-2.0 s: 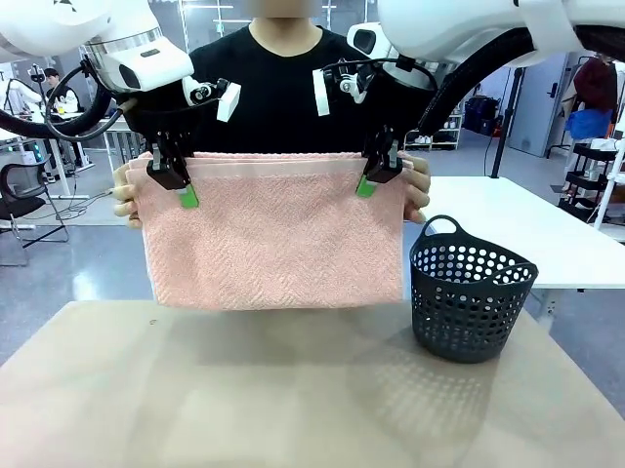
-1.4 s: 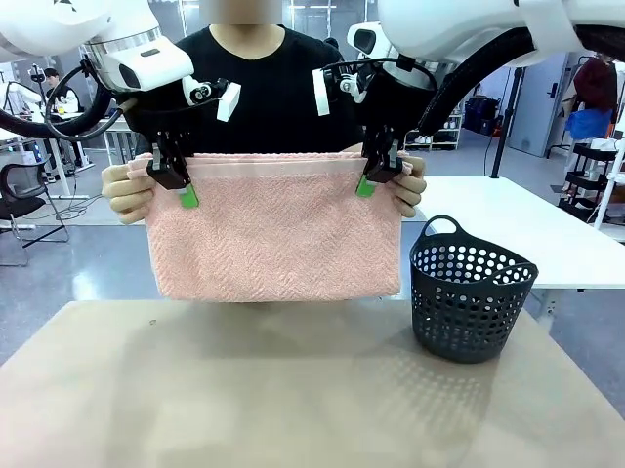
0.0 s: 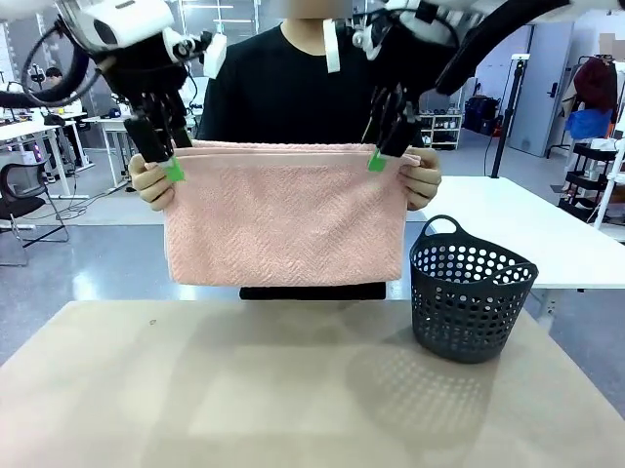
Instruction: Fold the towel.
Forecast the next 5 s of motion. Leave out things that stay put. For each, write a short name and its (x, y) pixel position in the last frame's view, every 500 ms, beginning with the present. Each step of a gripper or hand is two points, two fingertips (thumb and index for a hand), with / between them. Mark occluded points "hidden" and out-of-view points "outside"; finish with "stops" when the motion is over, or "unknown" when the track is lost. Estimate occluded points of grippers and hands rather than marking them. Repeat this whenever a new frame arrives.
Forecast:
pink towel: (285, 214) (273, 246) (273, 336) (270, 349) (276, 345) (311, 342) (308, 350) (294, 385) (289, 398) stops
hand on the left: (164, 150)/(156, 165) (156, 195)/(146, 207) (183, 319)/(160, 334) (215, 334)/(185, 340) (241, 316)/(221, 323) (335, 308)/(329, 324) (304, 293)/(302, 311) (216, 287)/(212, 294) (206, 300)/(198, 308) (208, 305)/(198, 316) (229, 304)/(218, 317)
hand on the right: (402, 150)/(400, 164) (379, 187)/(383, 196) (362, 316)/(380, 339) (339, 325)/(360, 331) (330, 323)/(349, 327) (335, 312)/(348, 326) (321, 312)/(346, 330) (317, 353)/(343, 364) (330, 334)/(347, 354) (376, 282)/(381, 294) (432, 213)/(444, 229)
robot's left gripper: (177, 177)/(189, 148) (140, 143)/(145, 118) (29, 133)/(42, 135) outside outside stops
robot's right gripper: (371, 135)/(375, 167) (412, 97)/(413, 133) (530, 116)/(517, 129) outside/(601, 144) outside/(600, 155) stops

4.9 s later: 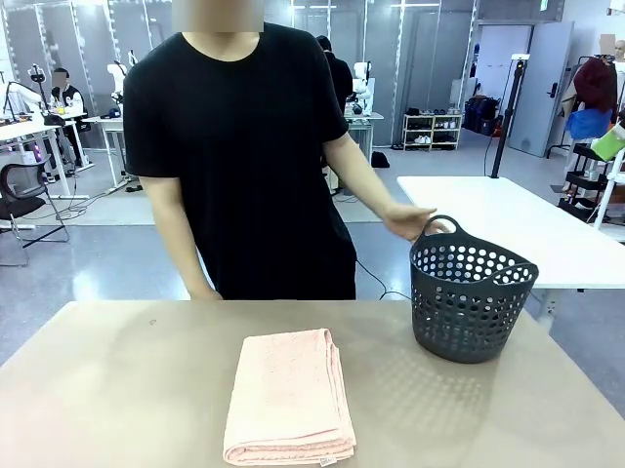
pink towel: (289, 400) (289, 400) (289, 400) (289, 400) (289, 400) (289, 400) (289, 400) (289, 400) (290, 399) (292, 398) (271, 397)
black perforated basket: (470, 294) (445, 278) (478, 189) (481, 180) (497, 188) stops
hand on the left: (222, 303)/(212, 317) (256, 305)/(244, 316) (380, 276)/(367, 283) (402, 267)/(389, 275) (408, 266)/(394, 273) (402, 274)/(385, 280) (410, 279)/(393, 285) (417, 284)/(401, 290) (420, 283)/(404, 290) (419, 259)/(404, 266) (410, 244)/(398, 249)
hand on the right: (436, 210)/(446, 229) (419, 227)/(433, 229) (442, 167)/(443, 178) (451, 156)/(453, 172) (468, 157)/(465, 175) (415, 209)/(410, 218) outside outside outside outside outside
robot's left gripper: outside outside outside outside (179, 296)/(152, 313) (241, 339)/(212, 360) (260, 370)/(232, 393) (262, 378)/(234, 401) (264, 390)/(258, 395) (259, 390)/(259, 390) (254, 384)/(251, 387)

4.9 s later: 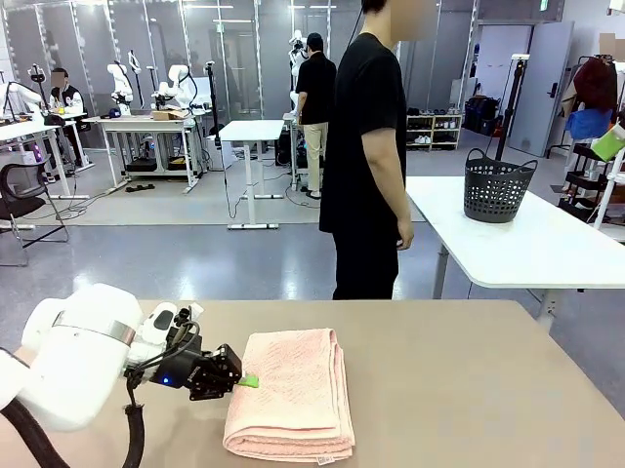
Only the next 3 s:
pink towel: (290, 397) (196, 400) (105, 402) (56, 400) stops
hand on the left: (409, 244)/(397, 248) (415, 248)/(402, 253) (419, 252)/(405, 258) (422, 256)/(407, 263) stops
robot's left gripper: (258, 386)/(255, 389) (190, 380)/(187, 383) (58, 396)/(56, 400) (9, 386)/(3, 391) (0, 365)/outside outside (26, 303)/outside

